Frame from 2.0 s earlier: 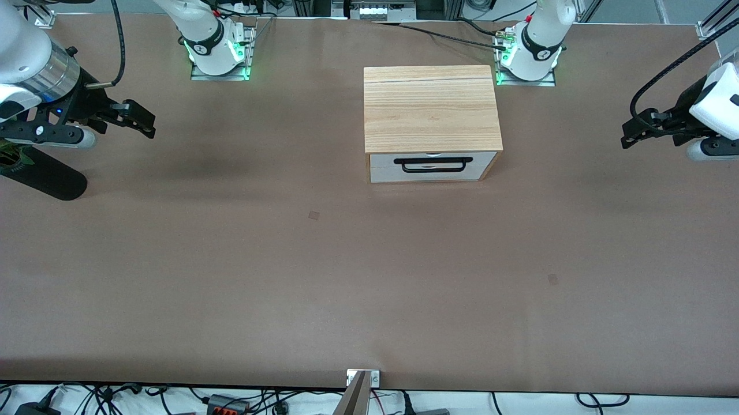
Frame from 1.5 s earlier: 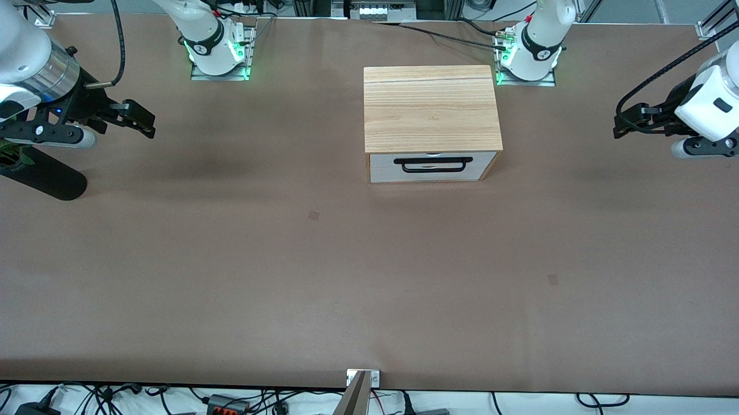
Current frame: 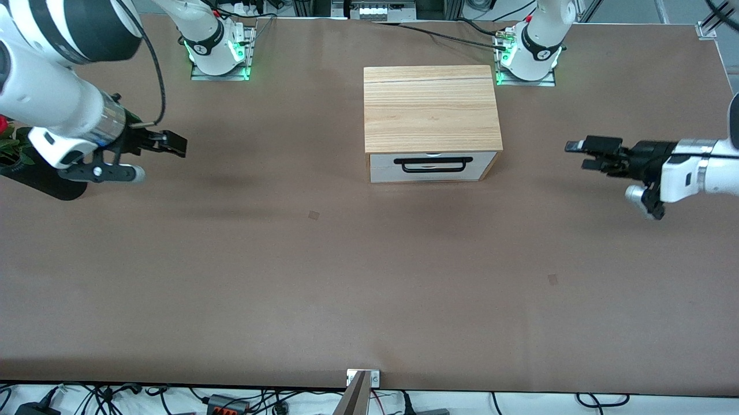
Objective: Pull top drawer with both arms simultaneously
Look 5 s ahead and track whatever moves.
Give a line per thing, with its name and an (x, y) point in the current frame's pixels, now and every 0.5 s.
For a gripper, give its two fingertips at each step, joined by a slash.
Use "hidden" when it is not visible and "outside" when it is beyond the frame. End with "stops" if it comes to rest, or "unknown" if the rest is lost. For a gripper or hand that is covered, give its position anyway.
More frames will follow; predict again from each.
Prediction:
robot's left gripper: (566, 147)/(581, 164) (533, 167)/(534, 182) (513, 170)/(507, 182) (486, 172)/(481, 181) (469, 165)/(467, 174) (462, 161)/(460, 167) stops
robot's right gripper: (142, 153)/(183, 154) (194, 168)/(230, 166) (238, 177)/(262, 180) (290, 206)/(307, 210) (326, 224)/(338, 229) (343, 232)/(358, 237) (364, 228)/(379, 228) (393, 215)/(402, 211) (411, 197)/(423, 185) (412, 195)/(423, 179) (408, 188)/(418, 169)

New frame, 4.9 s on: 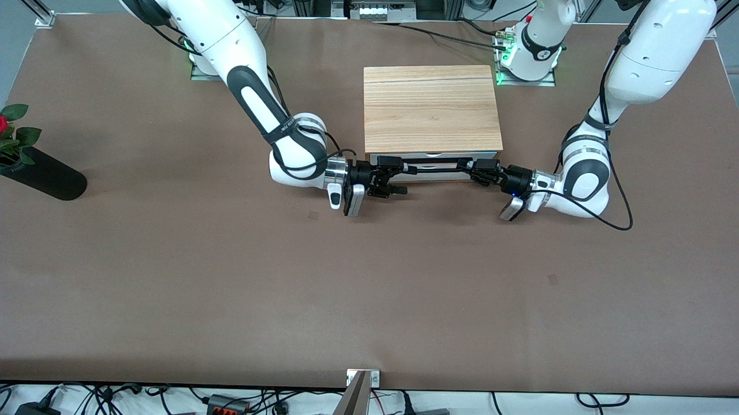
white-fronted top drawer with black handle: (432, 123) (432, 123) (432, 123) (432, 123) (432, 123) (432, 123) (432, 124) (432, 128) (432, 138) (431, 148) (431, 158)
robot's left gripper: (457, 163)/(456, 166) (457, 163)/(456, 166) (457, 163)/(456, 166) (457, 163)/(456, 166) (457, 163)/(456, 166) (456, 163)/(455, 166) (456, 164)/(455, 167) (456, 168)/(455, 170) (456, 180)/(455, 182) (456, 189)/(455, 192) (456, 201)/(455, 203)
robot's right gripper: (408, 189)/(418, 170) (413, 180)/(420, 168) (412, 177)/(417, 169) (414, 174)/(418, 168) (414, 173)/(417, 169) (414, 173)/(416, 169) (413, 173)/(416, 169) (413, 177)/(416, 173) (413, 188)/(416, 185) (412, 198)/(415, 194) (411, 209)/(414, 206)

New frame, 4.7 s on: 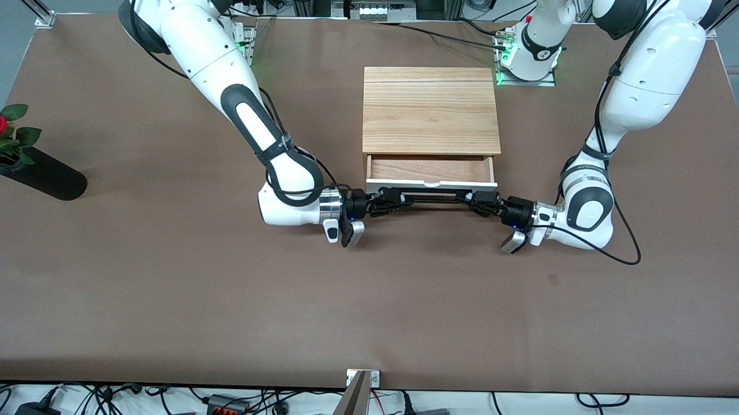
white-fronted top drawer with black handle: (431, 153) (431, 162) (427, 168) stops
robot's left gripper: (455, 195)/(454, 197) (456, 205)/(456, 207) (471, 208)/(466, 217) (476, 208)/(470, 218) (488, 214)/(483, 225) (508, 209)/(516, 216) (546, 202)/(571, 209) (605, 165)/(648, 172) (630, 153)/(680, 152) (623, 155)/(670, 160) (618, 150)/(666, 155)
robot's right gripper: (411, 203)/(414, 199) (411, 212)/(414, 209) (405, 218)/(407, 215) (389, 234)/(398, 228) (368, 236)/(382, 233) (331, 231)/(352, 233) (261, 237)/(287, 243) (175, 232)/(204, 243) (108, 223)/(137, 240) (91, 201)/(130, 211) (95, 167)/(135, 174)

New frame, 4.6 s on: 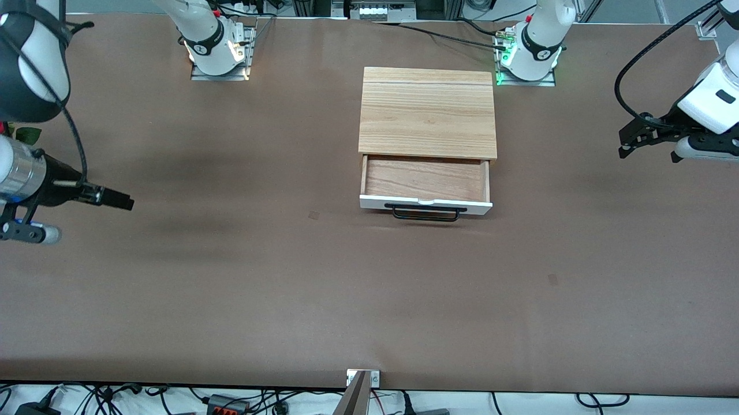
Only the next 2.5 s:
robot's left gripper: (622, 155)/(669, 159) (619, 149)/(667, 153) (603, 155)/(650, 157) stops
robot's right gripper: (90, 197)/(130, 206) (99, 159)/(139, 166) (102, 153)/(142, 161) (90, 162)/(134, 166) stops

